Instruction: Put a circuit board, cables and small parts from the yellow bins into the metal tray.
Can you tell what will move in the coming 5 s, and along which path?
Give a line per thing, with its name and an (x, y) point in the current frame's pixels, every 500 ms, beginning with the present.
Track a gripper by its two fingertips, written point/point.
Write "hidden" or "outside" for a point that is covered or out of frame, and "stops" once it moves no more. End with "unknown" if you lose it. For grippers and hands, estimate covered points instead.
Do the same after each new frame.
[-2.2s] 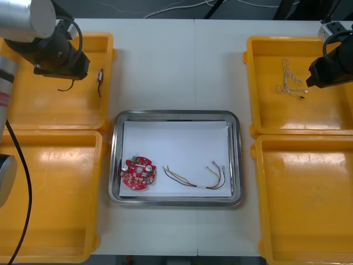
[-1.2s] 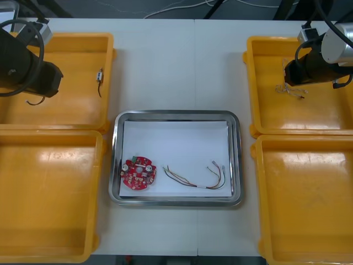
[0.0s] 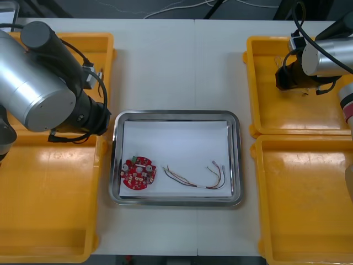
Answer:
small motor with black wire: (86, 123) (108, 125) (123, 128) (131, 131) hidden hidden (135, 138) stops
twisted black and white cable: (289, 82) (289, 85) (287, 93) (284, 96) stops
robot's left gripper: (96, 126)/(90, 125) (119, 125)/(113, 125) (132, 130)/(127, 130) (139, 132)/(133, 132) (141, 130)/(135, 129) (138, 136)/(133, 136) (140, 136)/(133, 136) (147, 138)/(129, 137) (139, 124)/(120, 125) (110, 106)/(90, 108) (86, 100)/(66, 101)
robot's right gripper: (285, 82)/(288, 82) (287, 87)/(287, 87) (290, 92)/(292, 92) (281, 91)/(298, 88) (281, 96)/(297, 94) (280, 102)/(296, 100) (275, 104)/(291, 102) (272, 99)/(288, 97) (271, 97)/(286, 95) (272, 101)/(287, 99) (279, 100)/(279, 100)

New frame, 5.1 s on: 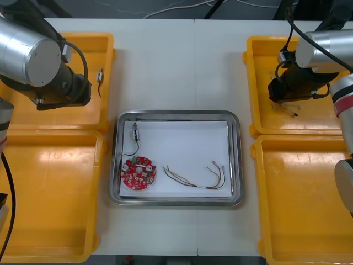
twisted black and white cable: (283, 96) (289, 86) (293, 79) (287, 78) (274, 84) (248, 106) (229, 120) (209, 134) (194, 145) stops
robot's left gripper: (85, 101)/(65, 102) (82, 93)/(62, 95) (83, 82)/(65, 85) (84, 74)/(66, 77) (90, 69)/(73, 71) (103, 73)/(87, 75) (104, 75)/(88, 76) (106, 77)/(90, 79) (106, 82)/(90, 84) (102, 73)/(86, 76) (95, 75)/(79, 77)
robot's right gripper: (279, 100)/(279, 100) (289, 90)/(290, 90) (293, 80)/(293, 79) (290, 86)/(290, 85) (279, 88)/(280, 87) (249, 114)/(249, 114) (220, 134)/(220, 134) (204, 142)/(204, 141) (196, 150)/(196, 147) (198, 158)/(197, 141) (210, 148)/(210, 130)

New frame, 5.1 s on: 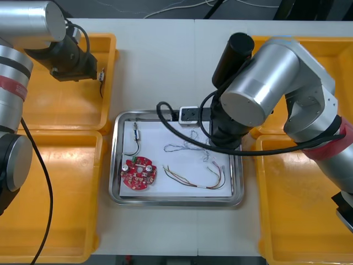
robot's left gripper: (95, 77)/(80, 79) (97, 88)/(82, 91) (98, 80)/(82, 83) (97, 71)/(82, 74) (97, 76)/(82, 79) (103, 73)/(89, 76) (104, 76)/(90, 79) (105, 76)/(91, 79) (105, 77)/(91, 79) (104, 76)/(93, 78) (103, 75)/(92, 77)
robot's right gripper: (214, 145)/(215, 126) (227, 125)/(235, 108) (253, 113)/(268, 102) (287, 109)/(306, 106) (314, 118)/(335, 120) (330, 142)/(352, 145) (333, 162)/outside stops

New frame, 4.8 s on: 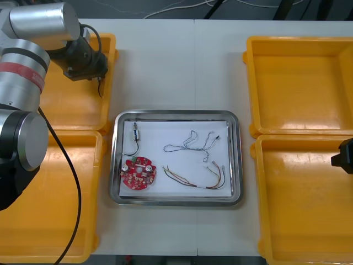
small motor with black wire: (100, 80) (98, 80) (96, 79) (93, 78) (91, 77) (76, 71) (88, 83) (111, 106) (131, 127) (140, 136) (144, 139)
robot's left gripper: (103, 76)/(93, 78) (101, 75)/(94, 76) (100, 74)/(93, 75) (99, 74)/(94, 74) (97, 72)/(92, 72) (79, 64)/(74, 64) (95, 73)/(89, 72) (116, 96)/(110, 97) (135, 117)/(129, 118) (144, 125)/(139, 125) (153, 131)/(148, 131)

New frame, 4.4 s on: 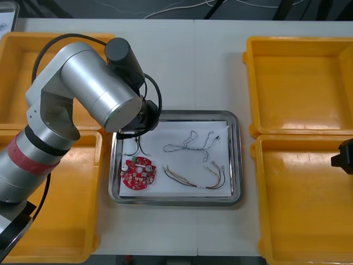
small motor with black wire: (140, 136) (143, 139) (147, 141) stops
robot's left gripper: (143, 124)/(138, 124) (152, 131)/(146, 131) (153, 134)/(148, 134) (151, 135)/(146, 135) (157, 135)/(142, 135) (156, 134)/(138, 135) (141, 126)/(122, 129) (118, 107)/(98, 111) (74, 101)/(53, 101) (52, 111)/(31, 112) (45, 112)/(23, 114)

